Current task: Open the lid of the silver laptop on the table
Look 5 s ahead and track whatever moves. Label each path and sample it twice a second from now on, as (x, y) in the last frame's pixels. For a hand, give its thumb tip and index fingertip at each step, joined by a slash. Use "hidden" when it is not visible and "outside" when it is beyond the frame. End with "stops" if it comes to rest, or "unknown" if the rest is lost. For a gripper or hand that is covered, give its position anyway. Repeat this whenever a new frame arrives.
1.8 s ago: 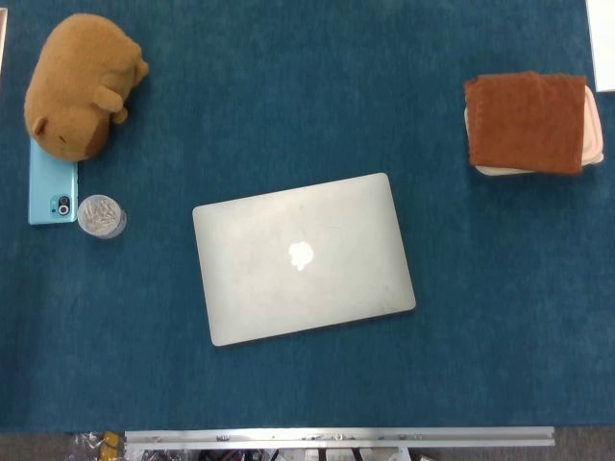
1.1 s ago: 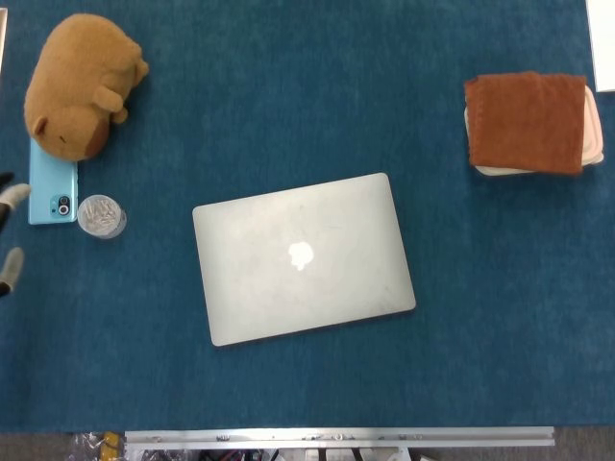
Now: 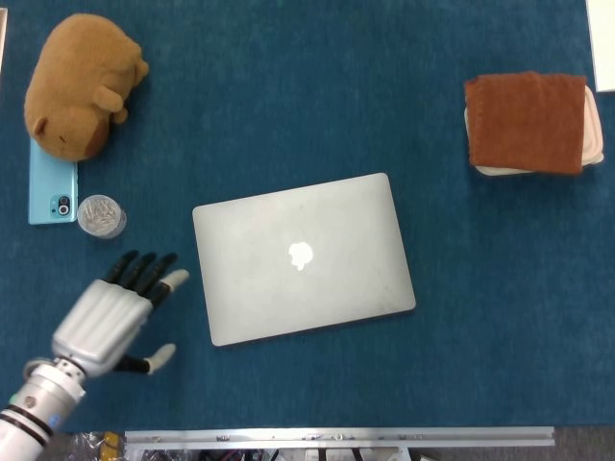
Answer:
silver laptop: (303, 258) (303, 258) (303, 258) (303, 258) (303, 258) (308, 246) (310, 234) (312, 223) (314, 214) (314, 208) (314, 208)
left robot hand: (173, 346)/(187, 274) (210, 354)/(239, 286) (246, 352)/(282, 287) (253, 347)/(290, 285) (256, 342)/(292, 280) (271, 327)/(307, 266) (267, 312)/(303, 252) (265, 298)/(300, 238) (264, 287)/(299, 226) (259, 278)/(295, 216) (192, 254)/(217, 184)

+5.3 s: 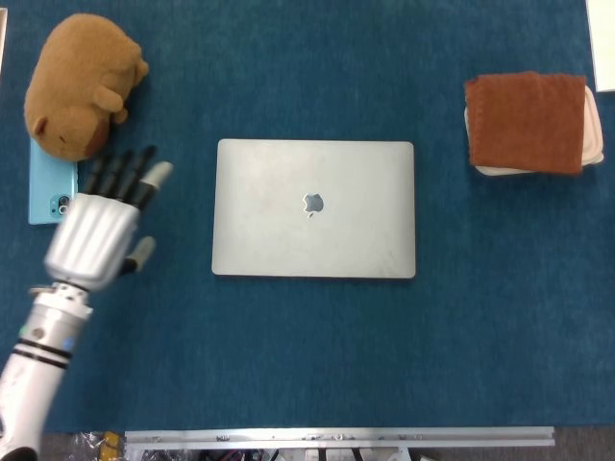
silver laptop: (314, 208) (314, 208) (314, 208) (314, 208) (314, 208) (314, 208) (314, 208) (313, 205) (313, 195) (312, 184) (311, 176)
left robot hand: (151, 239)/(170, 164) (79, 224)/(80, 148) (3, 232)/(12, 168) outside outside outside outside outside outside outside (44, 296)/(66, 239)
right robot hand: outside (531, 229)/(521, 137) (444, 267)/(411, 171) (380, 282)/(328, 202) (333, 282)/(276, 209) (307, 285)/(248, 217) (302, 281)/(246, 212) (301, 276)/(248, 209) (299, 263)/(249, 202) (295, 250)/(243, 188) (291, 235)/(238, 176)

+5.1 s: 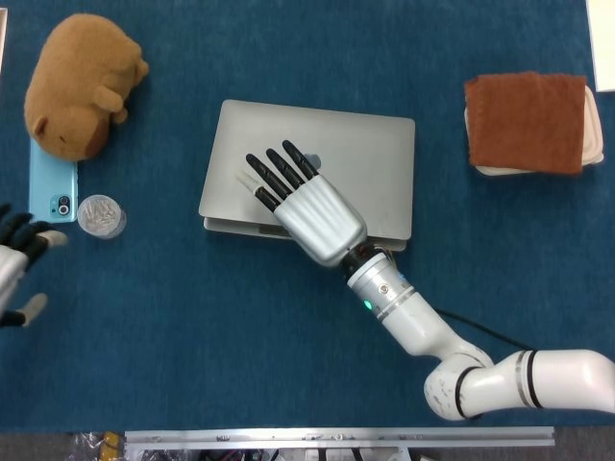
silver laptop: (310, 175) (313, 169) (314, 165) (317, 160) (319, 157) (320, 156) (320, 155) (320, 155) (321, 155) (322, 155) (324, 150)
left robot hand: (44, 296)/(66, 239) (94, 312)/(132, 252) (132, 319)/(182, 259) (165, 315)/(220, 262) (182, 313)/(240, 265) (197, 305)/(255, 260) (213, 287)/(269, 241) (219, 277)/(273, 230) (218, 280)/(271, 233) stops
right robot hand: (290, 232)/(237, 174) (293, 221)/(241, 161) (296, 209)/(243, 148) (301, 197)/(249, 135) (304, 188)/(255, 124) (305, 183)/(257, 118) (304, 179)/(258, 113) (307, 178)/(262, 110) (316, 169)/(273, 97) (327, 143)/(287, 64) (344, 88)/(309, 12)

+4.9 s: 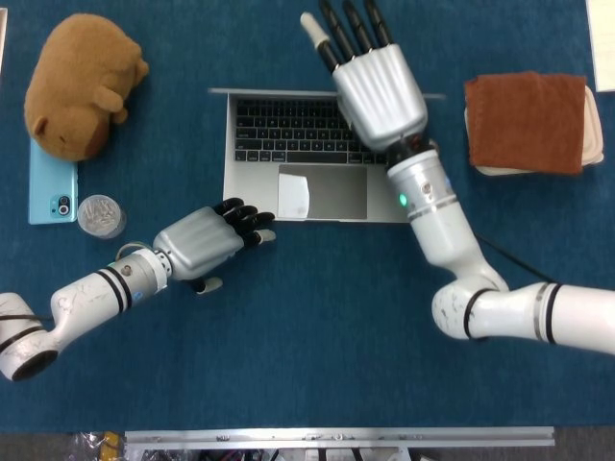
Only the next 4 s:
silver laptop: (324, 156) (325, 131) (326, 115) stops
left robot hand: (221, 280)/(275, 235) (222, 281)/(276, 236) (224, 283)/(278, 237) (221, 279)/(274, 232) (201, 256)/(254, 204) (137, 207)/(174, 137) (25, 201)/(22, 113) outside outside
right robot hand: (339, 98)/(304, 15) (362, 51)/(331, 0) (394, 16)/(369, 0) (426, 0)/(406, 0) (410, 0)/(396, 0) (490, 7)/(485, 0) outside outside outside

